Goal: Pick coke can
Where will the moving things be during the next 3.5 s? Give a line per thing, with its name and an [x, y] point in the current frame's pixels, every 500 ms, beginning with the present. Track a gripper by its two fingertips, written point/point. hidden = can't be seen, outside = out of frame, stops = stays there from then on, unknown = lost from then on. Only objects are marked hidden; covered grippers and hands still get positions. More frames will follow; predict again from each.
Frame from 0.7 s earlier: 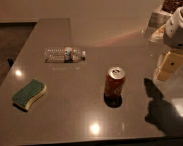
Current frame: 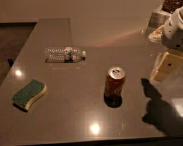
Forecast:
red coke can: [115, 83] [115, 83] [115, 83] [115, 83] [115, 83] [114, 82] [115, 76] [116, 69]
robot gripper: [149, 37]/[154, 84] [137, 42]/[143, 87] [127, 49]/[134, 93] [119, 56]/[127, 99] [113, 59]/[122, 102] [110, 67]/[114, 92] [110, 63]/[112, 82] [111, 56]/[112, 75]

